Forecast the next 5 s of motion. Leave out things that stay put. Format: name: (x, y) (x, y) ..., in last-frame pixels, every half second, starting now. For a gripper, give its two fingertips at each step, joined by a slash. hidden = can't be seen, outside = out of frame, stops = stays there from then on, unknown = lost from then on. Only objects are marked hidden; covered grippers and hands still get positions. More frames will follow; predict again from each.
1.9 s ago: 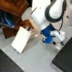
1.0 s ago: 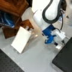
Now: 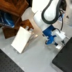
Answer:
black box lid with white handle: (65, 57) (65, 57) (65, 57) (65, 57) (66, 56) (66, 55) (67, 55) (68, 55) (70, 56) (71, 58) (71, 59)
robot gripper: (57, 45)/(64, 45) (58, 45)/(62, 46) (58, 46)/(61, 46) (59, 46)/(61, 46) (60, 45)/(62, 44) (61, 44)/(64, 43) (63, 43)/(66, 42) (67, 41)/(69, 40) (71, 39)/(71, 38) (71, 39)/(71, 37) outside

